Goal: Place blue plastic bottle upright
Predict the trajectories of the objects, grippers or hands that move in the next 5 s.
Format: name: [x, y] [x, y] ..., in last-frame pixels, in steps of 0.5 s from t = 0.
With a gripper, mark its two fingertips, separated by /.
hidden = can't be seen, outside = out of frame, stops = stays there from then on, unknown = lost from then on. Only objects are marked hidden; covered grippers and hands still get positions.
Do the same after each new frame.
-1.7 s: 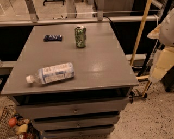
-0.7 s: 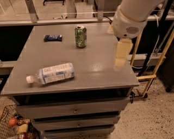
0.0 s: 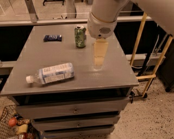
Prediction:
clear plastic bottle with blue label: [52, 74] [52, 74] [52, 74] [52, 74] [52, 74] [52, 74] [52, 72] [53, 69] [53, 63] [53, 57] [55, 54]
robot gripper: [98, 68]/[87, 33] [89, 70]/[79, 36] [74, 75]/[65, 42] [60, 81]/[51, 49] [54, 85]/[49, 54] [50, 87]/[49, 59] [49, 83]/[49, 63] [49, 78]/[48, 64] [50, 71]/[49, 57] [51, 64]/[51, 50] [53, 60]/[53, 45]

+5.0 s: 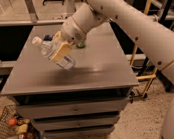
clear plastic bottle with blue label: [55, 54] [55, 53] [57, 50] [60, 48] [63, 49] [65, 51] [66, 53] [67, 54] stops
robot gripper: [53, 60]/[53, 45] [53, 59]/[53, 44] [54, 57]/[55, 42] [56, 54]/[58, 40] [58, 54]/[61, 42] [60, 55]/[64, 44] [61, 57]/[65, 46] [62, 58]/[66, 47] [63, 58]/[67, 48] [63, 59]/[67, 48] [63, 62]/[69, 47]

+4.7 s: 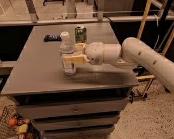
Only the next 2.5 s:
robot gripper: [63, 59]/[67, 48] [64, 63]/[70, 46] [65, 68]/[73, 43] [65, 69]/[74, 39] [68, 63]/[78, 29] [76, 59]/[90, 22]

